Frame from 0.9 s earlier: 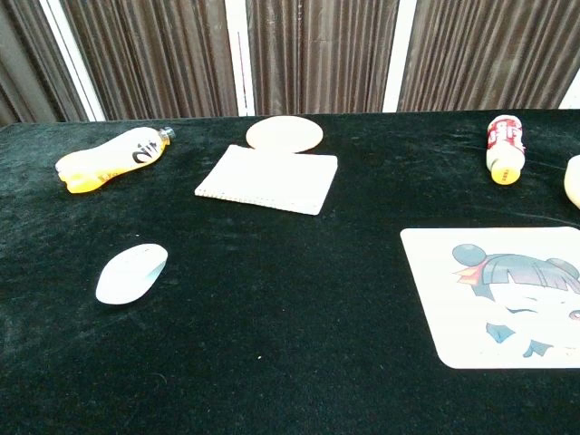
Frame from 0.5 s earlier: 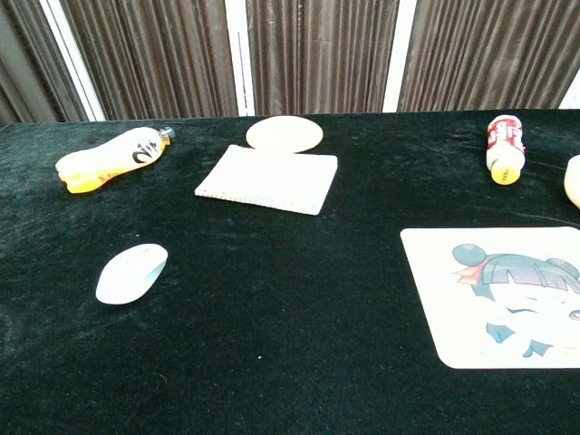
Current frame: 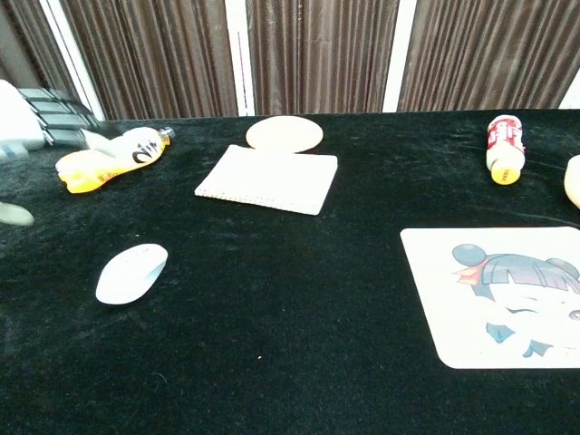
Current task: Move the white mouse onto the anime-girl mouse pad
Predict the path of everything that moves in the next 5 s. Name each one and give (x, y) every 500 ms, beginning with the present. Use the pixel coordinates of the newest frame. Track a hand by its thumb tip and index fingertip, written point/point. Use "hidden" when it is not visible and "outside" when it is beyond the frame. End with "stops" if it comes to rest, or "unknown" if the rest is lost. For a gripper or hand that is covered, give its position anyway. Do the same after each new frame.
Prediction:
white computer mouse: (131, 274) (131, 274) (136, 275) (159, 260) (231, 231) (317, 237) (324, 246) (330, 264) stops
left robot hand: (32, 219)/(116, 154) (93, 267)/(177, 252) (104, 280)/(171, 270) (130, 273)/(187, 264) (203, 247)/(258, 233) (290, 250)/(344, 241) (287, 240)/(349, 229) (243, 169)/(347, 121) (95, 119)/(140, 24) outside outside
right robot hand: outside outside outside outside outside outside outside outside outside (534, 227)/(444, 138) (418, 269)/(328, 199)

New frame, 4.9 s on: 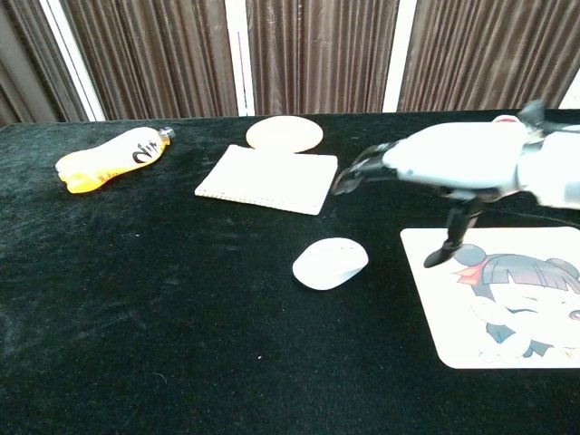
white computer mouse: (330, 264) (330, 264) (334, 270) (345, 259) (408, 242) (498, 236) (541, 270) (529, 279) (519, 282) (513, 293) (513, 293)
right robot hand: (426, 265)/(333, 192) (388, 287)/(304, 226) (366, 300)/(300, 255) (373, 284)/(306, 250) (435, 253)/(369, 243) (525, 231)/(460, 248) (571, 260)/(501, 281) (558, 269)/(490, 288) (550, 266)/(483, 283) (552, 265)/(473, 285) (569, 147)/(478, 124)

